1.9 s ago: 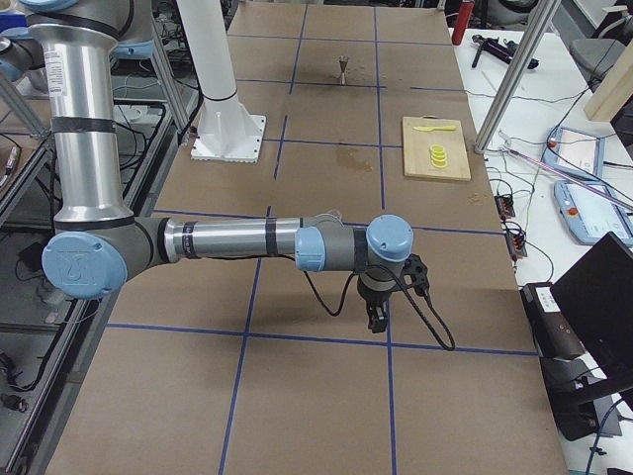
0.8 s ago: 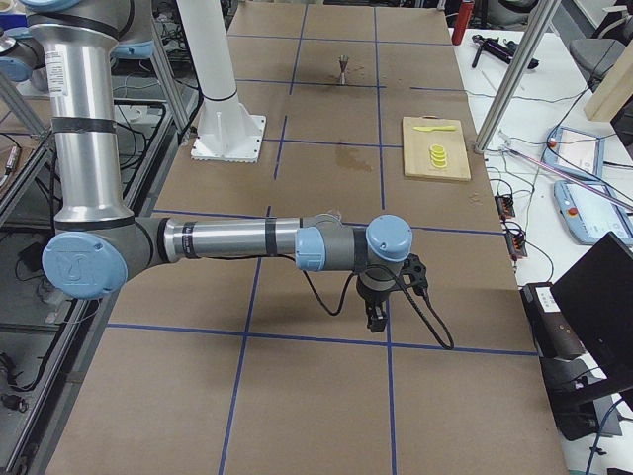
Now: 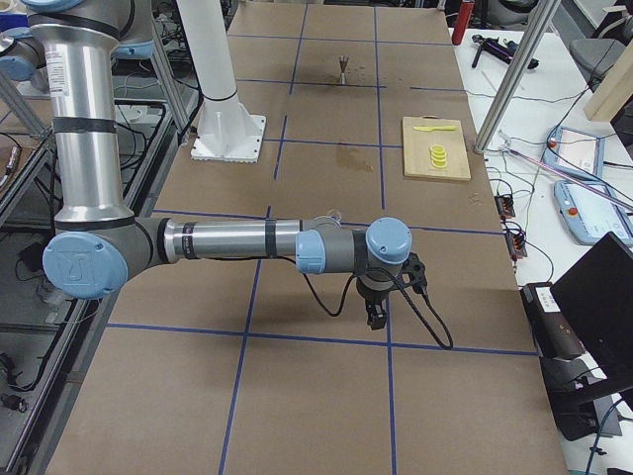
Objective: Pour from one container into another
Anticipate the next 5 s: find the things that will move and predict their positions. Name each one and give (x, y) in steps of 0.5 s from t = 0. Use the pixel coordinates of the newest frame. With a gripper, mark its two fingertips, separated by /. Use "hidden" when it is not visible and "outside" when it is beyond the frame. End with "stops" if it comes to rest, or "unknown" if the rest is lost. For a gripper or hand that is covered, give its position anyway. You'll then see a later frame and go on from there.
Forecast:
robot's left gripper: outside outside outside/(365, 2) (375, 17)/(368, 23) (365, 24)/(360, 31) (357, 35)/(355, 42) (347, 47)/(346, 54) (339, 53)/(338, 62) (337, 58)/(337, 67) (339, 66)/(338, 76) (340, 71)/(339, 81)
robot's right gripper: (362, 289)/(371, 322) (360, 289)/(369, 321) (358, 283)/(368, 315) (360, 275)/(371, 306) (363, 269)/(375, 299) stops

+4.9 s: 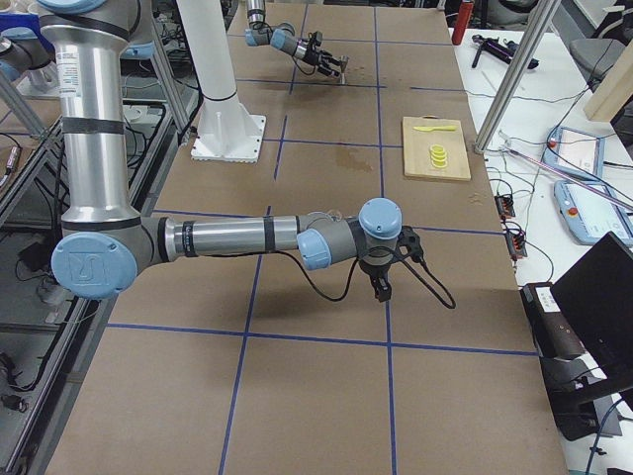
robot's right gripper: (366, 266)/(379, 296) (367, 266)/(379, 296) (367, 266)/(379, 295) (367, 265)/(379, 295) (367, 265)/(380, 294) (367, 265)/(380, 294) (368, 264)/(381, 293) (380, 242)/(395, 269) (384, 210)/(397, 234) (356, 185)/(363, 209) (339, 184)/(341, 206)

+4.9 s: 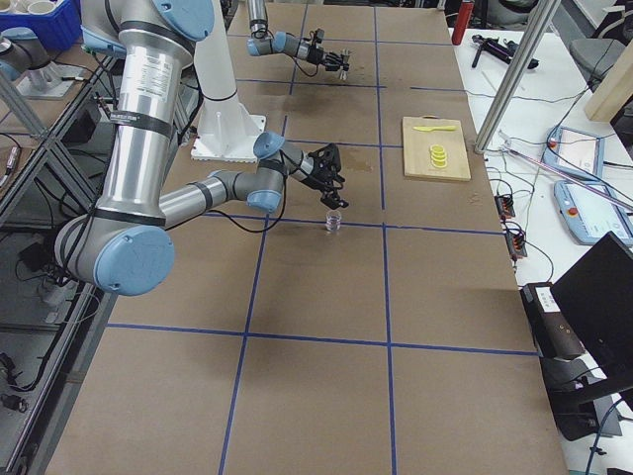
robot's right gripper: (344, 184)/(348, 206) (326, 187)/(327, 207) (324, 199)/(324, 219) (325, 204)/(324, 223) (325, 208)/(325, 227) (330, 213)/(329, 231) (333, 214)/(332, 232) (335, 214)/(334, 232) (337, 215)/(336, 233) (339, 218)/(338, 231) (343, 214)/(343, 225)

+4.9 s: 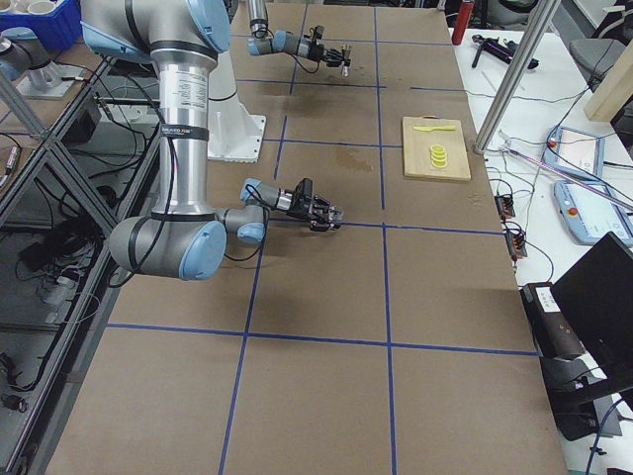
steel jigger: (346, 61) (346, 71) (345, 81) (344, 90) (346, 99) (349, 107) (350, 113) (349, 115) stops
small clear glass cup: (335, 216) (342, 200) (350, 184) (357, 168) (354, 148) (352, 127) (350, 115) (351, 112) (352, 110) stops
robot's left gripper: (350, 67)/(350, 69) (350, 70)/(349, 72) (349, 80)/(348, 83) (349, 98)/(347, 100) (352, 109)/(351, 111) (354, 117)/(352, 120) (354, 124)/(353, 126) stops
robot's right gripper: (341, 216)/(341, 227) (353, 204)/(354, 214) (360, 188)/(363, 198) (361, 170)/(364, 179) (361, 151)/(365, 159) (356, 129)/(360, 136) (352, 116)/(356, 122) (352, 112)/(357, 117) stops

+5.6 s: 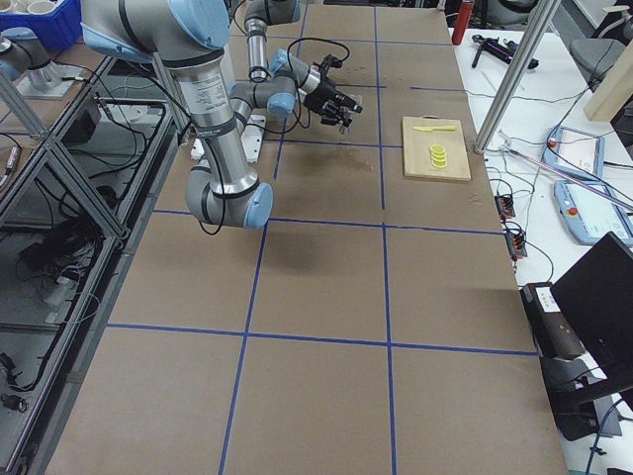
robot's right gripper: (356, 110)/(362, 112) (356, 109)/(362, 110) (355, 110)/(362, 109) (354, 110)/(362, 108) (354, 110)/(362, 107) (355, 110)/(363, 105) (354, 111)/(362, 105) (355, 110)/(363, 103) stops

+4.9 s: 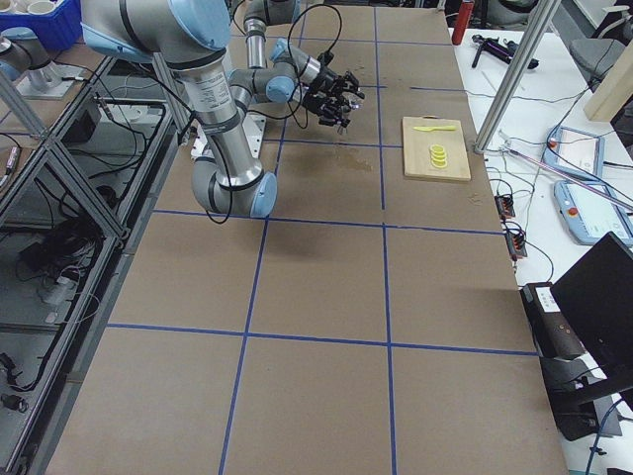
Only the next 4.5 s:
steel jigger: (343, 118) (343, 116) (343, 113) (344, 101) (344, 87) (342, 71) (340, 58) (335, 63) stops
small clear glass cup: (354, 99) (355, 97) (357, 95) (359, 112) (361, 136) (361, 151) (362, 162) stops
robot's left gripper: (349, 127)/(347, 130) (349, 126)/(347, 129) (350, 124)/(347, 127) (350, 113)/(348, 116) (349, 94)/(347, 97) (345, 73)/(344, 75) (344, 64)/(343, 66) (339, 69)/(338, 72) stops
robot's right gripper: (356, 108)/(364, 99) (357, 106)/(365, 98) (357, 103)/(364, 99) (358, 113)/(363, 116) (362, 140)/(366, 145) (368, 160)/(372, 167) stops

